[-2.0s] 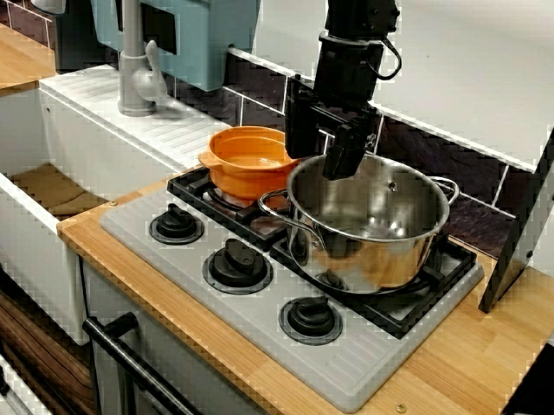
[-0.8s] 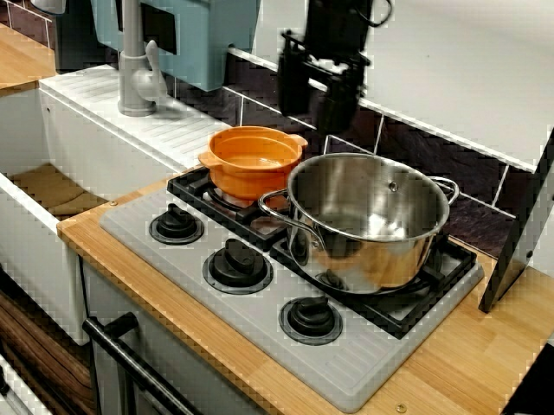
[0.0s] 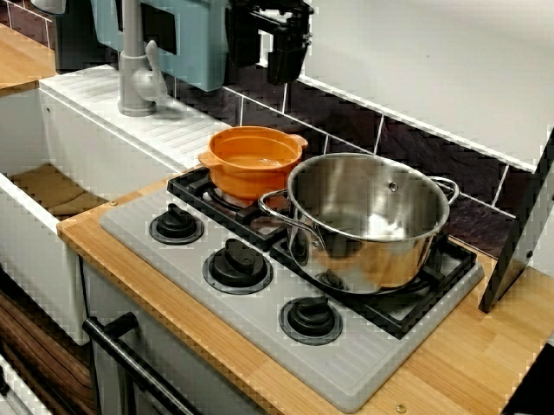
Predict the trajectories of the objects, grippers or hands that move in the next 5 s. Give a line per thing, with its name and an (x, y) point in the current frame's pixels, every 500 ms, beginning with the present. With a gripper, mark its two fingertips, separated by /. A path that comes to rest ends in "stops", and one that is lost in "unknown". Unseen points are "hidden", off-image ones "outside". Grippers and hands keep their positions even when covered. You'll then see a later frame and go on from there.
black robot gripper: (243, 65)/(283, 82) (219, 68)/(257, 85) (200, 87)/(234, 106) (204, 102)/(236, 121) (195, 113)/(226, 133) (200, 122)/(229, 140) (206, 131)/(233, 147) (211, 140)/(236, 154) (213, 144)/(233, 156) (215, 148)/(229, 156) (209, 150)/(220, 156)

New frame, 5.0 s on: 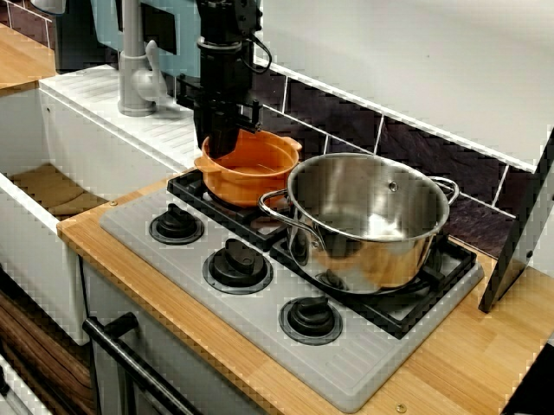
black robot gripper: (209, 150)/(220, 156) (199, 157)/(212, 159) (198, 161)/(214, 159) (193, 158)/(217, 160) (190, 144)/(234, 149) (196, 136)/(236, 142) (200, 137)/(232, 148) (198, 141)/(229, 153) (201, 145)/(223, 153) (204, 150)/(217, 154) (203, 148)/(216, 149)

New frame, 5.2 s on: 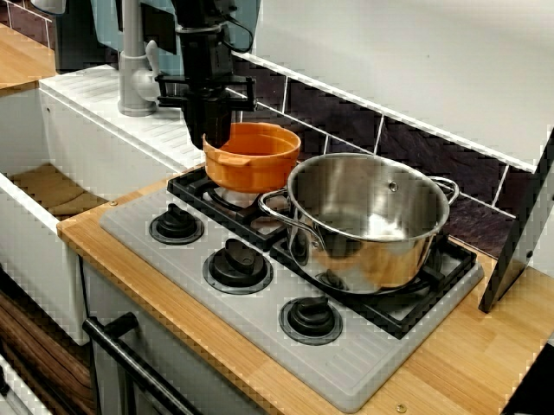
orange pot: (252, 157) (251, 156) (252, 154) (259, 160) (264, 164) stops
black robot gripper: (202, 147)/(216, 146) (199, 150)/(214, 145) (199, 149)/(216, 144) (206, 149)/(222, 146) (210, 147)/(226, 146) (210, 142)/(226, 142) (217, 127)/(231, 126) (232, 110)/(243, 109) (233, 97)/(251, 100) (226, 90)/(255, 97) (219, 104)/(253, 115)

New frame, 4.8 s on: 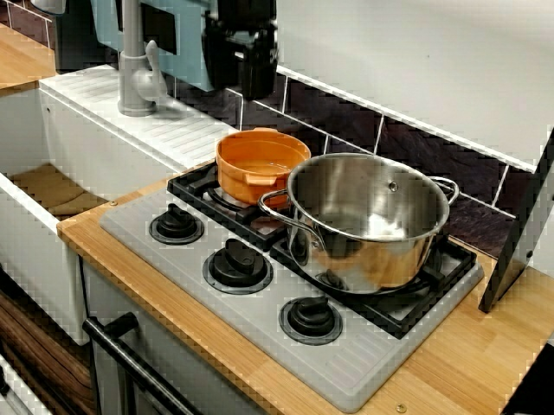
orange pot: (262, 165) (262, 165) (262, 165) (257, 164) (253, 163) (266, 109) (283, 58) (302, 13) (307, 1) (307, 0) (303, 8)
black robot gripper: (222, 87)/(256, 98) (217, 125)/(249, 137) (213, 148)/(240, 158) (215, 158)/(232, 163) (218, 154)/(229, 157) (228, 100)/(241, 102) (236, 68)/(249, 69) outside outside outside outside

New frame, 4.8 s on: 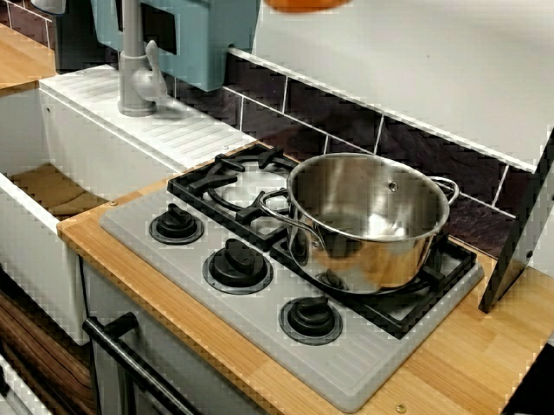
orange pot: (307, 0) (296, 23) (282, 54) (279, 64) (274, 74) (268, 83) (263, 92) (261, 99) (261, 103) (264, 97) (267, 69)
black robot gripper: outside (262, 8)/(273, 11) (255, 42)/(263, 46) (253, 49)/(262, 53) (250, 54)/(258, 59) (247, 60)/(254, 65) (243, 65)/(249, 71) (242, 71)/(248, 77) (243, 73)/(249, 80) (244, 68)/(250, 75) (243, 47)/(251, 52)

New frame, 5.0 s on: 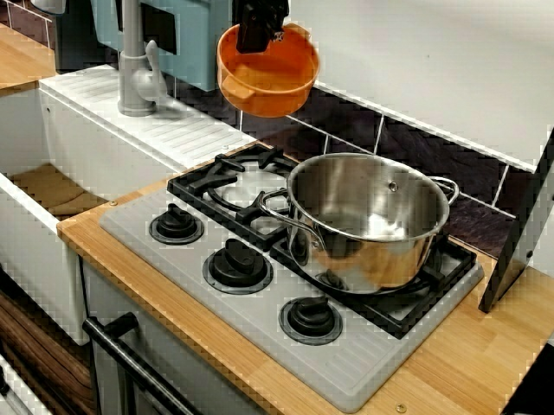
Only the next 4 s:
orange pot: (267, 69) (263, 69) (255, 86) (255, 119) (255, 145) (254, 157) (254, 158) (253, 163) (254, 170)
black robot gripper: (243, 47)/(251, 52) (237, 53)/(245, 57) (229, 73)/(238, 78) (229, 105)/(237, 110) (229, 129)/(237, 135) (228, 141)/(236, 147) (227, 142)/(236, 147) (222, 140)/(237, 148) (218, 134)/(242, 149)

